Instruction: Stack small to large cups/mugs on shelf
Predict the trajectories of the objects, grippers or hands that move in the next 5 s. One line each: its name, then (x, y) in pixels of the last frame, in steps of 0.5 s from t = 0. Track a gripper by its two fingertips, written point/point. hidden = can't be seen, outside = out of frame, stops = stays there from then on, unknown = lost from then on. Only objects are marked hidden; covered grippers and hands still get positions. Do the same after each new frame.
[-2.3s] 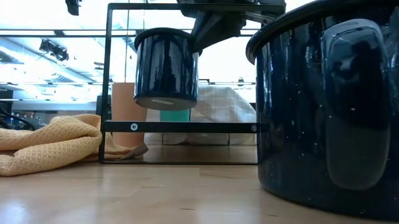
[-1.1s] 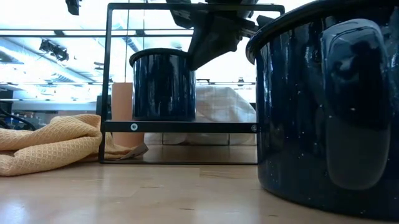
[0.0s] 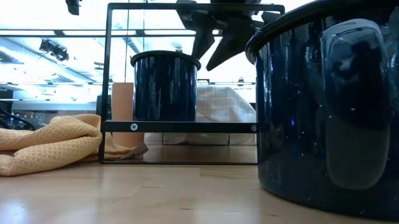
robot's left gripper: outside outside outside outside outside (115, 5)/outside (98, 17)/(95, 11) (92, 11)/(88, 6) (91, 10)/(87, 5) (91, 10)/(87, 4) (95, 11)/(91, 5)
robot's right gripper: (202, 72)/(188, 67) (207, 69)/(194, 65) (228, 45)/(217, 43) outside outside outside outside/(277, 0) (276, 7)/(278, 13) (289, 9)/(290, 14) (296, 16)/(297, 21) outside

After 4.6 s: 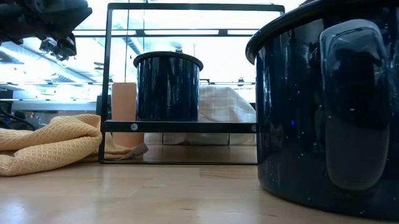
dark blue enamel mug: (337, 108) (337, 108) (337, 108) (337, 108) (337, 108) (337, 108) (337, 108) (337, 108) (337, 108) (339, 108) (385, 93)
robot's left gripper: (91, 10)/(87, 4) (96, 11)/(93, 5) (97, 17)/(94, 11) stops
robot's right gripper: (295, 13)/(296, 18) outside outside outside outside/(339, 28) (360, 22)/(356, 52) (357, 51)/(355, 76) (335, 69)/(337, 91) (332, 81)/(334, 101) (327, 101)/(332, 118) (394, 109)/(393, 111)

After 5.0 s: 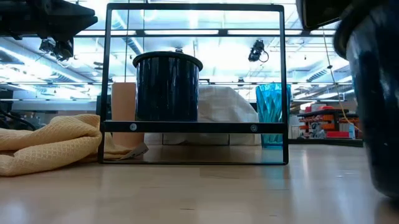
dark blue enamel mug: (385, 93) (388, 44) (346, 48) (304, 53) (276, 55) (268, 64) (262, 64) (254, 68) (250, 74) (242, 72) (239, 76)
robot's right gripper: (394, 109)/(393, 111) outside (356, 48)/(356, 49) (299, 56)/(300, 57) (273, 59)/(273, 59) (268, 70)/(269, 71) (265, 71)/(266, 72) (259, 81)/(260, 82) (257, 84)/(258, 85) (244, 82)/(245, 83) (244, 88)/(245, 89)

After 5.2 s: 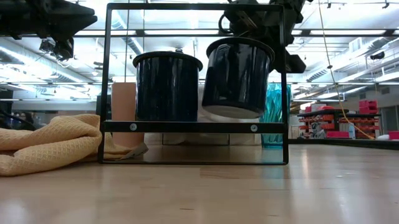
dark blue enamel mug: (238, 78) (239, 78) (242, 72) (244, 72) (238, 83) (235, 84) (236, 86) (235, 85) (232, 83) stops
robot's right gripper: (244, 88)/(245, 89) (243, 88)/(244, 89) (243, 85)/(245, 86) (256, 82)/(257, 83) (243, 90)/(244, 91) (240, 94)/(241, 94) (240, 94)/(241, 95) (240, 93)/(241, 94) (235, 92)/(237, 92) stops

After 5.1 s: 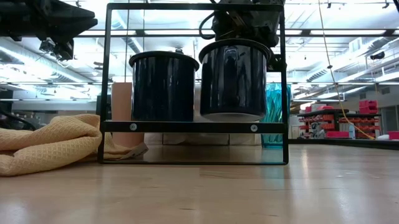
robot's left gripper: (97, 21)/(94, 15) (97, 21)/(94, 16) (97, 21)/(94, 16) (97, 21)/(94, 16) (97, 21)/(94, 16) (97, 21)/(94, 16) (97, 21)/(94, 16) (97, 19)/(94, 12) (96, 13)/(93, 6) (96, 8)/(93, 2) (103, 22)/(103, 17)
robot's right gripper: (236, 90)/(238, 92) (232, 87)/(236, 91) (235, 90)/(240, 95) (232, 89)/(237, 94) (231, 89)/(236, 94) (229, 86)/(237, 93) (224, 62)/(231, 70) (208, 7)/(214, 17) outside outside outside

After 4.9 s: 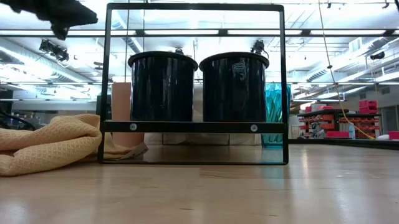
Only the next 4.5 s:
robot's left gripper: (98, 21)/(97, 17) (131, 53)/(132, 47) (132, 70)/(134, 63) (132, 85)/(134, 79) (129, 95)/(132, 91) (128, 97)/(132, 93) (128, 97)/(133, 93) (128, 95)/(132, 92) (130, 95)/(131, 94) (125, 104)/(125, 104)

